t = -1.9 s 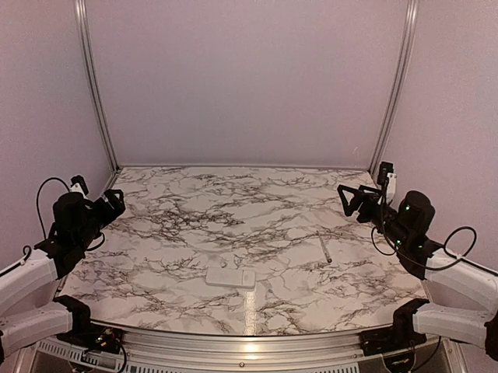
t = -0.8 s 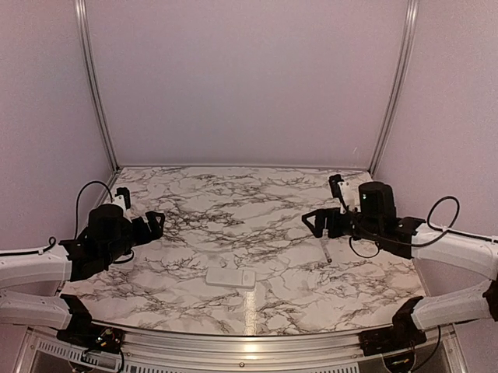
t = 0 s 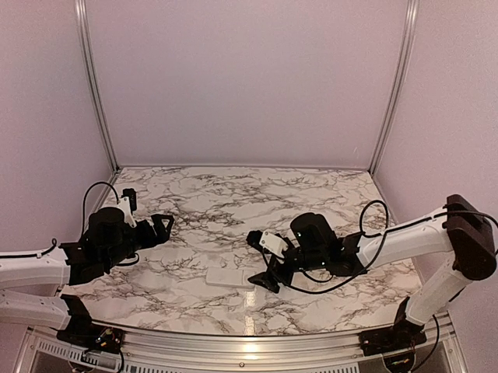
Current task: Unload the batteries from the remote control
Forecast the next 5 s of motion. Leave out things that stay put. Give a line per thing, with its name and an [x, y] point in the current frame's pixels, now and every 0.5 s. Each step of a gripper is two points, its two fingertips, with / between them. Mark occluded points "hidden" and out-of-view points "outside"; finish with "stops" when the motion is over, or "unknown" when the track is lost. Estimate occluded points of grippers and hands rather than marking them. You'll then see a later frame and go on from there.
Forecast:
white remote control: [230, 277] [230, 277] [230, 277] [230, 277] [230, 277] [232, 274] [234, 255] [239, 242] [240, 242] [236, 246] [234, 250]
robot's left gripper: [148, 225]/[172, 218] [149, 227]/[173, 219] [149, 227]/[172, 219] [149, 227]/[172, 219] [149, 226]/[172, 219] [149, 226]/[172, 219] [151, 225]/[173, 219] [177, 236]/[196, 234] [198, 239]/[210, 239] [211, 243]/[218, 244] [221, 248]/[225, 249]
robot's right gripper: [249, 281]/[260, 252] [242, 285]/[249, 257] [235, 291]/[241, 263] [235, 290]/[240, 265] [236, 288]/[239, 271] [237, 287]/[240, 271] [239, 270]/[245, 254] [246, 254]/[254, 237] [251, 252]/[259, 234] [242, 262]/[248, 242] [241, 265]/[247, 244]

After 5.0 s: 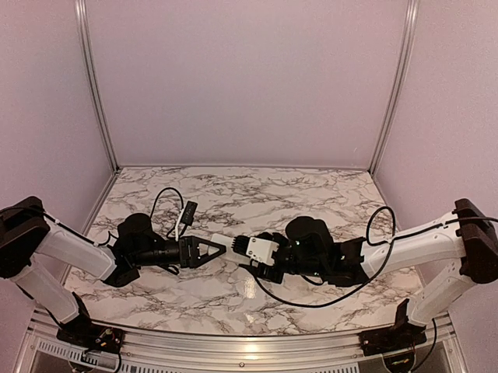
white remote control: [233, 250] [232, 252] [231, 253] [230, 248] [229, 245] [226, 246] [220, 245] stops
white battery cover: hidden hidden hidden [251, 249] [249, 249] [246, 249] [240, 247] [239, 244] [240, 245] stops
robot's left gripper: [221, 248]/[225, 249] [226, 252]/[228, 253] [229, 252]/[230, 252] [226, 248]/[227, 248] [222, 242]/[223, 243] [220, 246]/[221, 246] [211, 244]/[213, 244] stops
robot's right gripper: [241, 265]/[247, 244] [239, 267]/[245, 246] [240, 267]/[246, 246] [238, 263]/[253, 232] [245, 232]/[266, 210] [243, 232]/[259, 220] [234, 241]/[247, 234] [233, 248]/[243, 243] [234, 247]/[242, 243] stops

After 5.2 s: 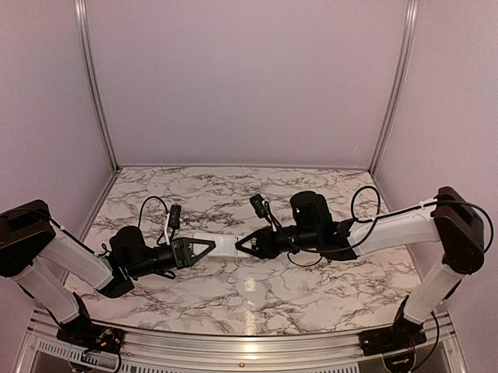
white remote control: [220, 245] [220, 245] [220, 245] [216, 242] [210, 238] [207, 238] [210, 241] [223, 257] [242, 281] stops
white battery cover: [244, 246] [244, 246] [244, 246] [243, 245] [243, 248] [244, 256] [244, 267] stops
robot's left gripper: [213, 245]/[215, 244] [213, 245]/[214, 244] [213, 245]/[214, 244] [209, 242]/[211, 242] [203, 237]/[205, 237] [200, 238]/[202, 237] [201, 239]/[204, 238] [214, 255]/[216, 253] [236, 285]/[238, 282] [238, 280]/[241, 276] [236, 279]/[243, 273]
robot's right gripper: [236, 246]/[241, 243] [234, 247]/[241, 243] [234, 247]/[240, 244] [233, 244]/[239, 241] [233, 246]/[239, 243] [235, 248]/[238, 247] [234, 249]/[246, 242] [248, 223]/[268, 214] [266, 208]/[293, 200] stops

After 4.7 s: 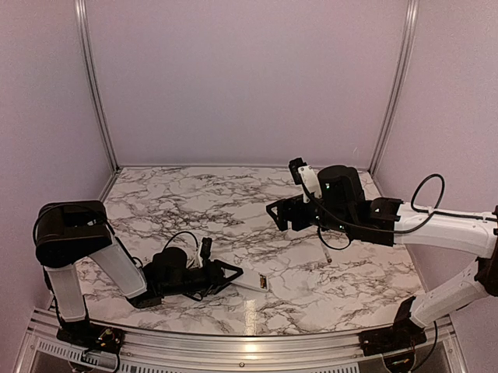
white remote control: [244, 279] [240, 278] [237, 278] [233, 278] stops
robot's left gripper: [237, 277]/[242, 271] [232, 277]/[240, 269] [219, 276]/[238, 263] [209, 269]/[231, 257] [196, 255]/[220, 245] [186, 242]/[211, 236] [183, 238]/[209, 237] [180, 237]/[206, 237] [177, 233]/[202, 232] stops
robot's right gripper: [267, 208]/[294, 200] [268, 208]/[295, 200] [269, 210]/[296, 201] [269, 211]/[296, 201] [268, 213]/[295, 203] [276, 219]/[304, 210] [308, 244]/[333, 239] [313, 251]/[334, 248] [317, 256]/[331, 254] [324, 255]/[331, 254] [325, 254]/[328, 254]

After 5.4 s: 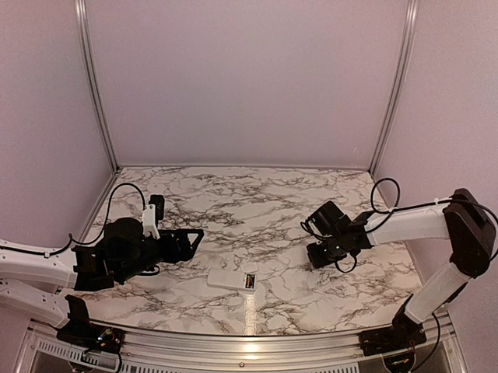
clear-handled screwdriver: hidden hidden [270, 257] [253, 263] [237, 266] [233, 266] [231, 264] [230, 262] [219, 250] [207, 243] [198, 241]
robot's left gripper: [178, 233]/[202, 232] [190, 236]/[209, 236] [198, 237]/[210, 236] [207, 245]/[216, 244] [214, 249]/[221, 248] [216, 246]/[220, 245] [218, 245]/[219, 245] [217, 243]/[217, 243] [204, 234]/[205, 234] [187, 227]/[188, 227] [180, 227]/[181, 227]
robot's right gripper: [312, 259]/[315, 258] [289, 252]/[292, 250] [268, 264]/[270, 260] [258, 268]/[261, 264] [247, 272]/[250, 267] [246, 271]/[248, 267] [243, 273]/[245, 268] [227, 286]/[252, 254] [233, 249]/[259, 234] [229, 240]/[244, 236] [214, 250]/[223, 251]

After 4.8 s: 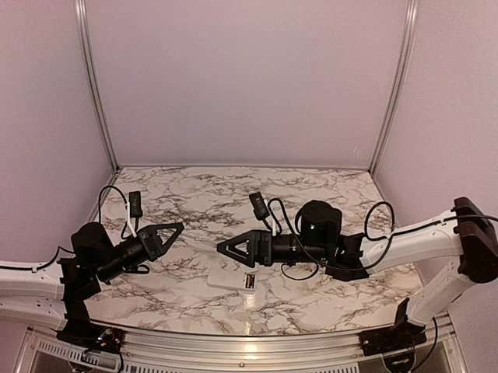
clear-handled screwdriver: [200, 241] [194, 241] [190, 242] [189, 240] [188, 240] [187, 238] [187, 237] stops
robot's left gripper: [181, 226]/[182, 226] [174, 225]/[174, 225] [169, 225]/[169, 225] [164, 223]/[164, 223] [163, 223]/[163, 223] [162, 221]/[162, 221] stops
robot's right gripper: [219, 246]/[229, 246] [211, 252]/[219, 255] [213, 245]/[222, 248] [200, 245]/[202, 248] [191, 243]/[191, 247] [186, 238]/[185, 241] [185, 235]/[185, 238] [185, 232]/[185, 234] [183, 231]/[183, 233] stops

